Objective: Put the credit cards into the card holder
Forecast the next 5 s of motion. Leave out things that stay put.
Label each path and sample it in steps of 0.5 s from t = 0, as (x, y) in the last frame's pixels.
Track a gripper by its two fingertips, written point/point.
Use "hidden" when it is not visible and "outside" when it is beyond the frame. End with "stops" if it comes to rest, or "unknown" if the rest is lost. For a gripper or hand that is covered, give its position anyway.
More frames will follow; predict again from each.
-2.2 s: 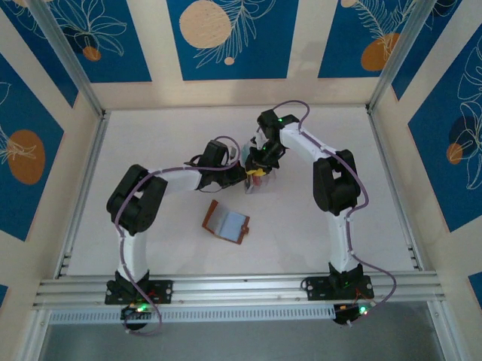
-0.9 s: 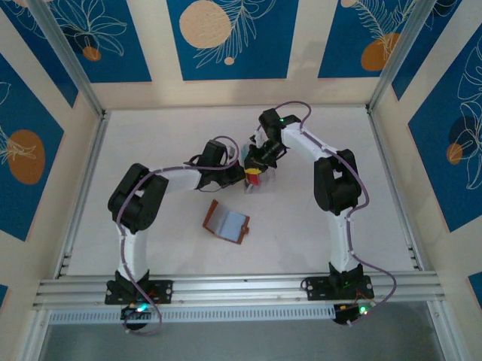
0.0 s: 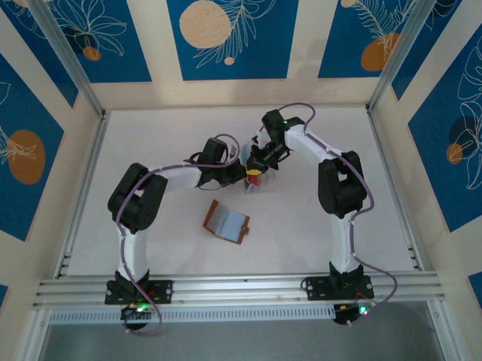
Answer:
white and red credit card: (254, 178) (256, 178) (256, 178) (256, 178) (257, 178) (258, 177) (259, 176) (262, 175) (264, 174) stops
robot's left gripper: (248, 176)/(248, 176) (249, 176)/(249, 176) (242, 170)/(242, 170) stops
robot's right gripper: (247, 173)/(248, 173) (251, 171)/(253, 171) (248, 170)/(255, 170) (249, 174)/(257, 173) (257, 176)/(264, 173) (261, 173)/(267, 170) (258, 175)/(265, 172) (264, 172)/(270, 169) (266, 171)/(271, 168) stops

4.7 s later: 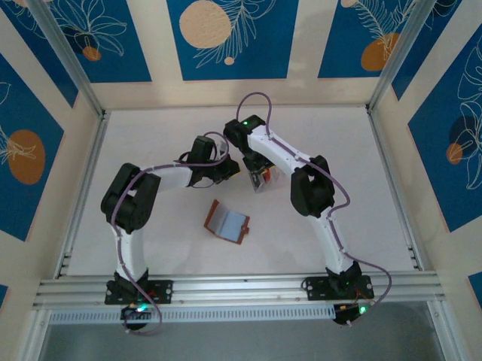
white and red credit card: (265, 174) (266, 173) (271, 170) (270, 166) (268, 164) (261, 173) (246, 189) (229, 203) (232, 213) (232, 219) (232, 220)
robot's left gripper: (241, 170)/(241, 170) (241, 170)/(241, 170) (238, 173)/(238, 173) (222, 181)/(226, 179) (207, 207)/(219, 207) (210, 217)/(214, 217) (215, 223)/(215, 223) (216, 221)/(216, 221) (214, 222)/(214, 222) (205, 218)/(210, 217) (220, 209)/(220, 209)
robot's right gripper: (267, 169)/(271, 167) (268, 168)/(271, 167) (269, 168)/(269, 167) (268, 162)/(268, 162) (269, 164)/(270, 164) (263, 174)/(263, 174) (249, 189)/(249, 189) (233, 205)/(234, 205) (238, 215)/(238, 215) stops

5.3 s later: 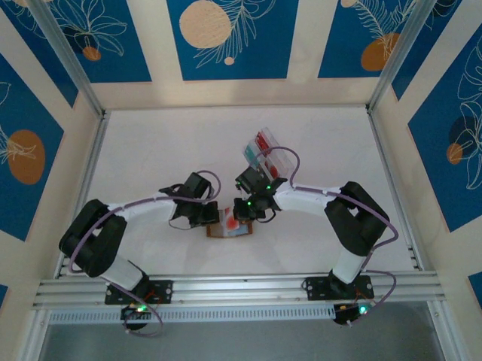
white and red credit card: (232, 220) (231, 219) (231, 219) (230, 221) (230, 224) (230, 228) (230, 227) (229, 223) (226, 222) (223, 222) (220, 222)
robot's right gripper: (237, 217)/(238, 217) (238, 217)/(238, 217) (237, 218)/(237, 218) (236, 221)/(237, 221) (237, 224)/(237, 224) (237, 228)/(237, 228) (235, 225)/(236, 225) (234, 221)/(234, 221) (232, 220)/(232, 220) (230, 220)/(230, 220) (227, 222)/(227, 222)

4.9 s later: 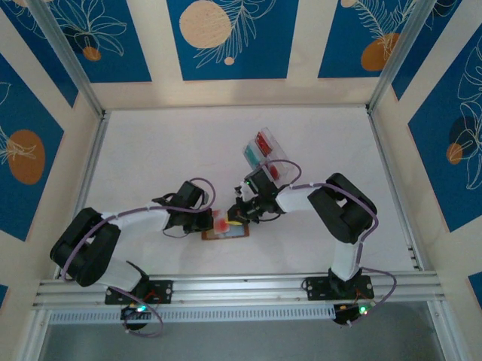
white and red credit card: (221, 222) (220, 223) (218, 225) (216, 226) (214, 226) (216, 227) (218, 228) (218, 229) (218, 229) (218, 231) (218, 234)
robot's left gripper: (211, 226)/(211, 226) (206, 225)/(206, 225) (201, 231)/(201, 231) (202, 231)/(202, 231) (202, 232)/(202, 232) (202, 232)/(202, 232) (203, 231)/(203, 231) (203, 231)/(203, 231) (203, 232)/(203, 232) (201, 232)/(201, 232) (201, 221)/(201, 221)
robot's right gripper: (227, 222)/(227, 222) (225, 224)/(225, 224) (225, 224)/(225, 224) (223, 225)/(223, 225) (221, 226)/(221, 226) (223, 227)/(223, 227) (226, 228)/(226, 228) (225, 228)/(225, 228) (224, 228)/(224, 228) (224, 231)/(225, 231) (225, 232)/(225, 232)

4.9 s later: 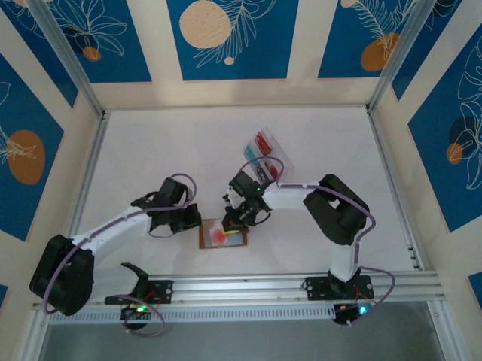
robot's left gripper: (200, 222)/(200, 222) (204, 225)/(204, 225) (204, 226)/(204, 226) (204, 226)/(204, 226) (201, 227)/(201, 227) (196, 234)/(196, 234) (197, 239)/(197, 239) (198, 239)/(198, 239) (198, 239)/(198, 239) (198, 239)/(198, 239) (207, 226)/(207, 226)
robot's right gripper: (225, 232)/(225, 232) (227, 232)/(227, 232) (224, 231)/(224, 231) (222, 232)/(222, 232) (219, 235)/(220, 235) (220, 234)/(220, 234) (220, 231)/(220, 231) (217, 232)/(217, 232) (215, 230)/(219, 231) (224, 230)/(232, 230) (234, 219)/(241, 218)

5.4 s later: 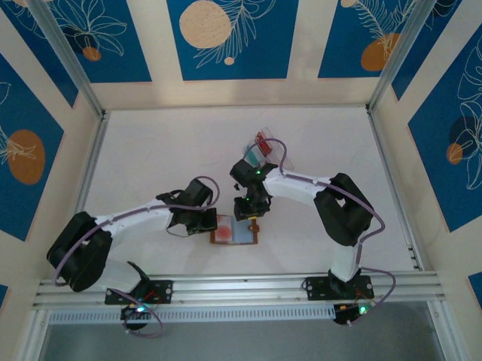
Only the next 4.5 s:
robot's left gripper: (215, 228)/(215, 228) (212, 236)/(212, 236) (212, 236)/(212, 236) (217, 234)/(217, 234) (216, 235)/(216, 235) (217, 235)/(217, 235) (217, 235)/(217, 235) (219, 234)/(219, 234) (219, 233)/(219, 233) (207, 233)/(207, 233)
robot's right gripper: (241, 219)/(249, 218) (240, 223)/(248, 220) (245, 221)/(245, 221) (241, 220)/(246, 218) (244, 219)/(252, 216) (244, 222)/(252, 219) (244, 221)/(244, 221) (236, 221)/(237, 221) (223, 224)/(234, 224) (217, 212)/(230, 212)

